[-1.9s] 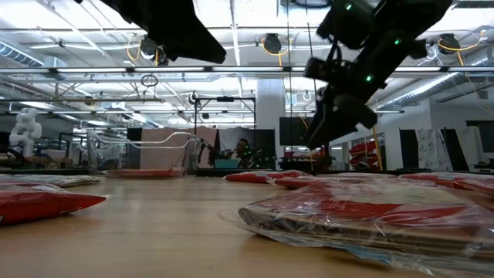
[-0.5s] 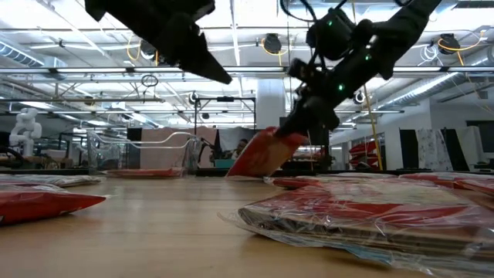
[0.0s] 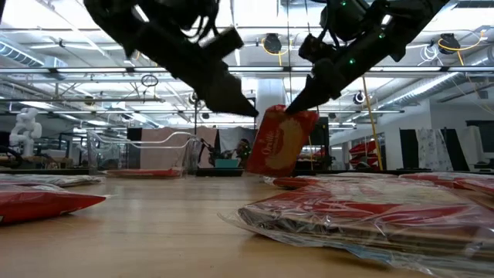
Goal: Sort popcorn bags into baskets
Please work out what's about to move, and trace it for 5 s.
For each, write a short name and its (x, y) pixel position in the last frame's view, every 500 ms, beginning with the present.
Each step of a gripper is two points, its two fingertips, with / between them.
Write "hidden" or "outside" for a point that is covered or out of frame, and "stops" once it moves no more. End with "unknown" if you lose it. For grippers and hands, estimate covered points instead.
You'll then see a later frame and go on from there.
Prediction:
red popcorn bag: (281, 141) (281, 140) (258, 131) (236, 123) (218, 116) (218, 115) (228, 95) (244, 64) stops
robot's left gripper: (249, 105)/(258, 115) (259, 140)/(266, 146) (247, 121)/(248, 122) (211, 105)/(211, 105) (205, 109)/(205, 109) (202, 107)/(202, 107) (194, 68)/(196, 63) (205, 48)/(207, 39) (208, 42)/(208, 33) (220, 44)/(219, 35) (224, 52)/(224, 49)
robot's right gripper: (285, 110)/(285, 110) (283, 106)/(283, 106) (292, 97)/(293, 97) (264, 83)/(272, 87) (239, 110)/(244, 114) (242, 117)/(243, 117) (255, 91)/(255, 92) (269, 70)/(269, 70) stops

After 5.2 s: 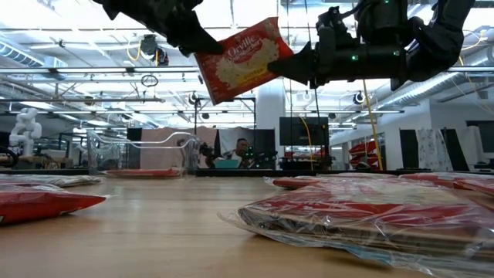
red popcorn bag: (243, 61) (213, 45) (181, 59) (163, 101) (153, 129) (149, 139) (148, 146) (148, 157) (148, 166) stops
robot's left gripper: (223, 54)/(223, 53) (194, 34)/(194, 34) (170, 47)/(170, 47) (153, 90)/(153, 90) (151, 112)/(151, 112) (143, 122)/(143, 122) (139, 124)/(141, 123) (169, 117)/(172, 114) (196, 82)/(197, 78) (192, 60)/(193, 54) (190, 61)/(189, 55)
robot's right gripper: (268, 66)/(268, 66) (270, 80)/(275, 82) (270, 88)/(270, 91) (281, 101)/(279, 102) (300, 101)/(298, 103) (302, 103)/(299, 106) (302, 103)/(299, 105) (302, 104)/(300, 108) (296, 107)/(296, 113) (305, 134)/(305, 136) (394, 156)/(389, 156)

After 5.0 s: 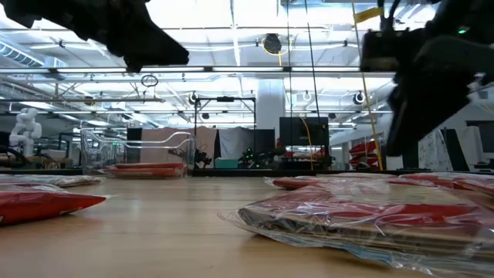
red popcorn bag: (340, 185) (340, 185) (340, 185) (332, 183) (311, 176) (292, 162) (279, 142) (272, 126) (271, 125) (258, 112) (218, 85)
robot's left gripper: (190, 61)/(189, 55) (194, 67)/(194, 61) (194, 67)/(194, 61) (196, 68)/(196, 64) (197, 70)/(197, 66) (203, 69)/(204, 63) (207, 83)/(212, 68) (225, 109)/(227, 100) (239, 122)/(239, 116) (234, 112)/(234, 111) (190, 65)/(189, 65)
robot's right gripper: (394, 156)/(389, 156) (419, 154)/(415, 154) (427, 180)/(421, 176) (398, 193)/(400, 198) (370, 176)/(370, 176) (331, 137)/(331, 137) (309, 108)/(309, 108) (301, 88)/(301, 88) (300, 87)/(300, 87) (300, 85)/(300, 85) (304, 94)/(307, 93)

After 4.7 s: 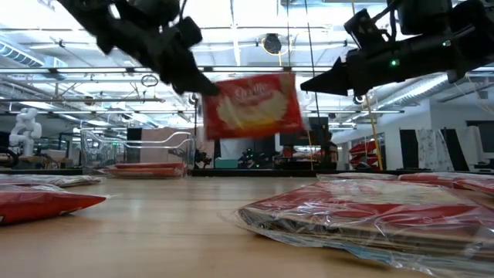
red popcorn bag: (252, 107) (199, 77) (169, 81) (157, 111) (152, 137) (150, 143) (147, 163) stops
red popcorn bag: (357, 178) (357, 178) (357, 178) (357, 178) (357, 178) (357, 178) (357, 178) (357, 178) (357, 178) (354, 178) (342, 179)
robot's left gripper: (218, 92)/(218, 92) (172, 54)/(172, 54) (148, 66)/(148, 66) (140, 95)/(140, 95) (136, 120)/(137, 119) (129, 126)/(130, 126) (135, 124)/(139, 124) (170, 115)/(172, 114) (213, 75)/(214, 72) (216, 58)/(216, 53) (216, 53)/(215, 47)
robot's right gripper: (301, 86)/(302, 86) (311, 104)/(313, 104) (321, 113)/(321, 113) (323, 112)/(322, 113) (326, 109)/(324, 111) (326, 109)/(324, 111) (326, 109)/(324, 111) (327, 131)/(328, 132) (342, 145)/(347, 142) (349, 177)/(358, 180) (302, 136)/(307, 143)

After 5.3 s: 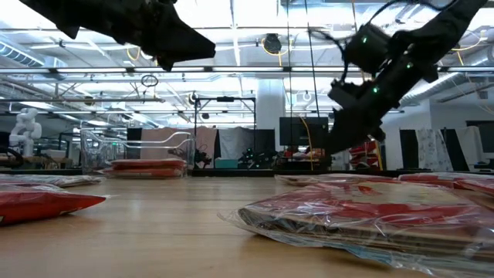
red popcorn bag: (334, 180) (334, 180) (326, 181) (304, 166) (290, 157) (283, 144) (270, 114) (222, 82) (178, 73) (159, 92) (147, 115)
robot's left gripper: (216, 53)/(216, 48) (217, 57)/(217, 52) (220, 67)/(220, 62) (235, 94)/(237, 90) (255, 139)/(265, 127) (280, 145)/(289, 130) (276, 114)/(276, 112) (220, 67)/(220, 66) (180, 64)/(179, 64) (161, 85)/(160, 86) (151, 107)/(149, 107)
robot's right gripper: (324, 149)/(330, 153) (343, 168)/(356, 175) (334, 177)/(342, 183) (306, 154)/(306, 154) (290, 130)/(290, 130) (286, 123)/(286, 123) (296, 92)/(296, 94) (319, 104)/(317, 109) (349, 110)/(344, 116) (362, 111)/(356, 116) (365, 108)/(358, 113)

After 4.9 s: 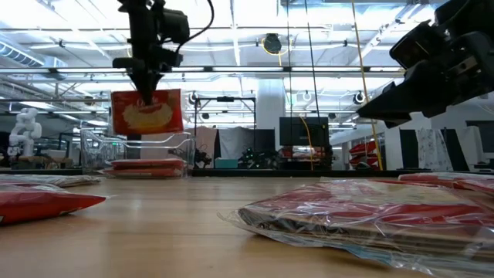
red popcorn bag: (147, 112) (145, 126) (144, 132) (144, 143) (145, 159) stops
red popcorn bag: (448, 180) (448, 180) (448, 180) (448, 180) (448, 180) (441, 180) (425, 180) (408, 181) (394, 181) (391, 181) (389, 179)
robot's left gripper: (150, 103)/(148, 104) (146, 121)/(144, 120) (145, 123)/(143, 123) (151, 123)/(148, 123) (153, 114)/(152, 120) (189, 98)/(191, 97) (220, 72)/(222, 69) (217, 57)/(216, 52) (218, 55)/(217, 50) (221, 54)/(221, 50) (222, 56)/(221, 53)
robot's right gripper: (365, 108)/(359, 113) (365, 108)/(358, 113) (365, 108)/(358, 113) (365, 108)/(359, 113) (365, 108)/(359, 114) (349, 129)/(350, 133) (397, 141)/(403, 141) (409, 185)/(416, 184) (349, 154)/(353, 155) (395, 172)/(389, 164) (395, 193)/(391, 185)

